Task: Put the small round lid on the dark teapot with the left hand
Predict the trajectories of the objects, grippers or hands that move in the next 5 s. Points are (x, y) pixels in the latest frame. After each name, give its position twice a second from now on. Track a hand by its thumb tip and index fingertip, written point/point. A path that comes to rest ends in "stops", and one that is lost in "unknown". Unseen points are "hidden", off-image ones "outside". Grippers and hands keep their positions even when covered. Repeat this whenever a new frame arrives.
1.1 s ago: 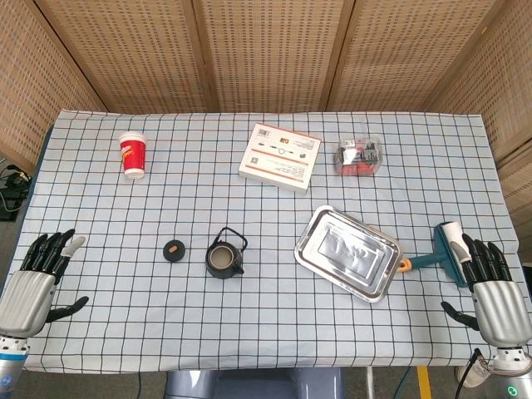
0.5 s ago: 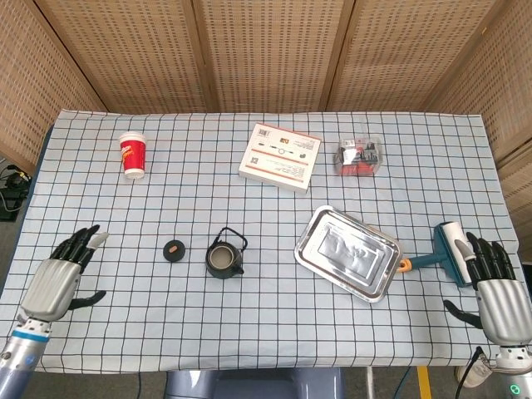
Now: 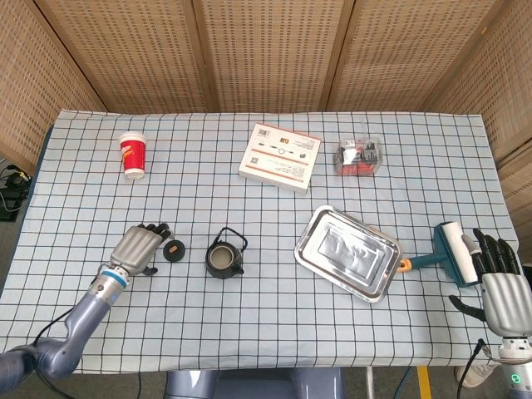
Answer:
small round black lid: (174, 251) (174, 251) (173, 251) (173, 249) (189, 250) (215, 256) hidden (222, 258) stops
left hand: (156, 270)/(172, 235) (169, 266)/(183, 239) (172, 264)/(185, 241) (177, 261)/(187, 239) (193, 263)/(204, 241) (216, 266)/(229, 247) (228, 267)/(243, 247) (224, 264)/(244, 236) (218, 267)/(233, 250) (219, 269)/(232, 255) (222, 267)/(235, 254)

